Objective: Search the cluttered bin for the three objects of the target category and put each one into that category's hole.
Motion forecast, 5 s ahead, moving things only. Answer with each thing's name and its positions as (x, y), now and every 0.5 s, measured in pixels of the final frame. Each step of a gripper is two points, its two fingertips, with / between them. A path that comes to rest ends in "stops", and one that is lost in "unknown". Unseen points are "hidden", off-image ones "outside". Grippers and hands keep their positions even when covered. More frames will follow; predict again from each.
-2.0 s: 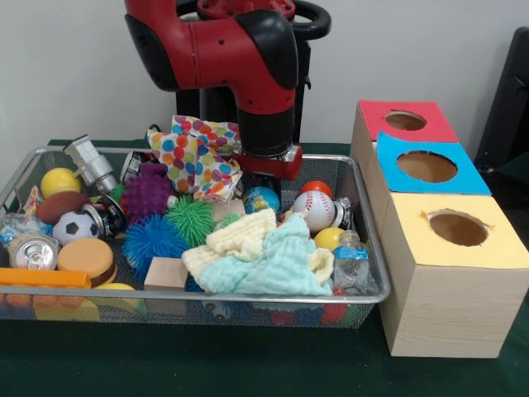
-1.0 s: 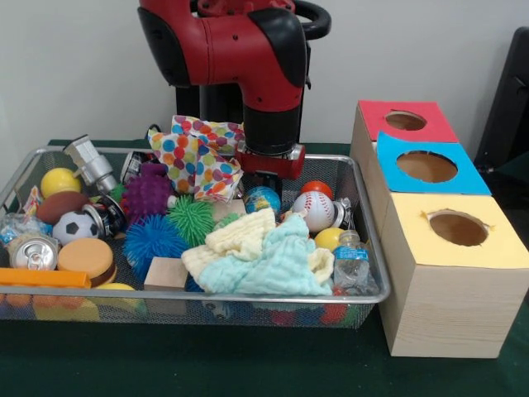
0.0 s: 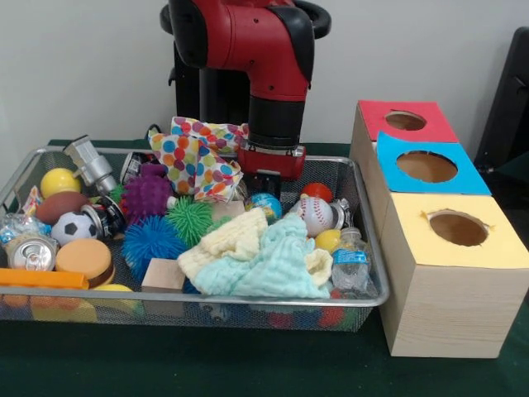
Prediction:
blue globe ball: (263, 211) (264, 216) (264, 218) (263, 218) (263, 216) (266, 208) (267, 203) (266, 197) stops
gripper: (262, 215)/(262, 215) (257, 220)/(257, 220) (256, 222)/(256, 222) (253, 223)/(253, 223) (246, 221)/(246, 221) (238, 197)/(238, 197) (244, 184)/(244, 184) (253, 184)/(253, 184) (273, 187)/(273, 187) (298, 181)/(290, 181) (307, 180)/(281, 178)

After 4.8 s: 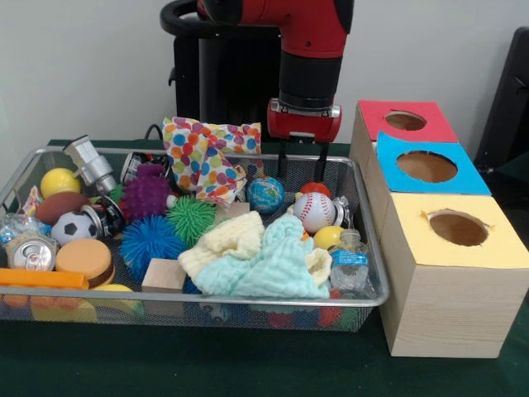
yellow plush duck with ring: (298, 209) (298, 209) (298, 209) (294, 210) (291, 210) (286, 211) (280, 212) (297, 212) (300, 212) stops
white baseball: (314, 213) (314, 213) (314, 213) (312, 209) (307, 208) (303, 209) (310, 216) (302, 226) (291, 230) (286, 231) (293, 232)
gripper: (307, 180)/(281, 178) (310, 184)/(285, 182) (324, 191)/(298, 189) (335, 197)/(309, 196) (329, 207)/(303, 205) (325, 208)/(299, 206) (315, 214)/(288, 210) (310, 221)/(281, 217) (295, 228)/(266, 224) (278, 237)/(249, 232) (286, 236)/(257, 233)

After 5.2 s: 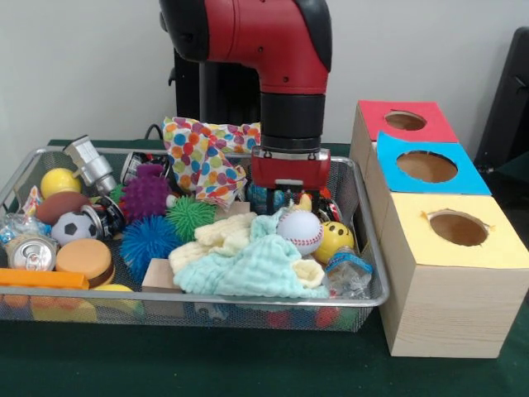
white baseball: (299, 232) (307, 231) (313, 227) stops
gripper: (299, 236)/(270, 235) (314, 226)/(285, 225) (332, 213)/(304, 212) (335, 209)/(307, 208) (292, 206)/(265, 202) (267, 203)/(240, 197) (261, 202)/(234, 194) (258, 185)/(234, 177) (267, 175)/(243, 166) (286, 175)/(262, 166) (305, 180)/(281, 172)

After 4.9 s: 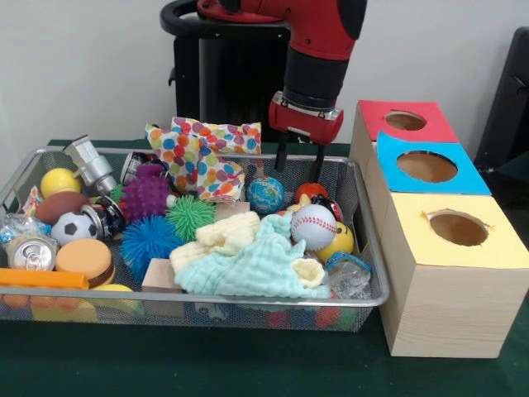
gripper: (301, 179)/(277, 171) (311, 181)/(287, 173) (303, 184)/(279, 176) (302, 188)/(278, 180) (309, 189)/(285, 182) (318, 188)/(293, 181) (320, 195)/(295, 188) (320, 197)/(295, 190) (319, 199)/(293, 192) (315, 206)/(288, 199) (314, 211)/(287, 204)

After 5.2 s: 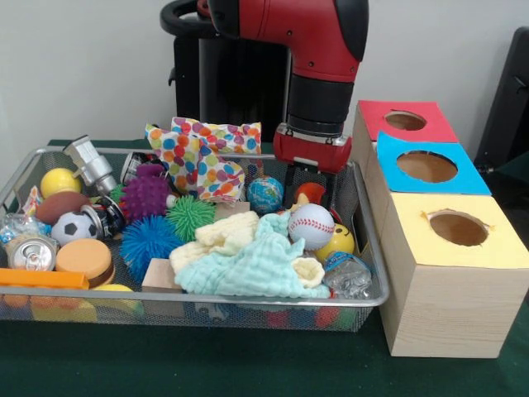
yellow plush duck with ring: (298, 210) (289, 207) (289, 204) (290, 204) (294, 202) (298, 200) (312, 186) (342, 143) (344, 102) (370, 64) (404, 45)
red ball: (312, 198) (312, 198) (314, 198) (318, 198) (323, 196) stops
gripper: (312, 213)/(285, 207) (288, 221)/(264, 214) (286, 220)/(262, 213) (291, 218)/(267, 211) (284, 207)/(284, 207) (287, 202)/(287, 202) (298, 188)/(298, 188) (334, 143)/(334, 143) (331, 99)/(331, 99) (349, 64)/(349, 64) (397, 38)/(397, 38)

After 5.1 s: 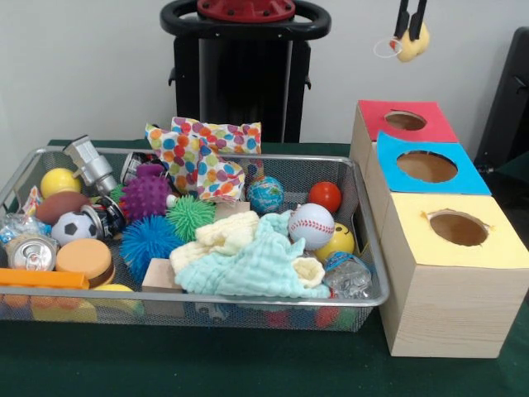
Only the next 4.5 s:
yellow plush duck with ring: (411, 42) (405, 69) (399, 76) (397, 82) (406, 86) (401, 93) (366, 107) (367, 108) (382, 104) (395, 101)
gripper: (400, 41)/(400, 41) (393, 68)/(393, 68) (383, 81)/(383, 81) (384, 81)/(384, 81) (396, 86)/(396, 86) (388, 91)/(388, 91) (346, 109)/(346, 109) (356, 109)/(356, 109) (376, 101)/(376, 101) (384, 100)/(384, 100)

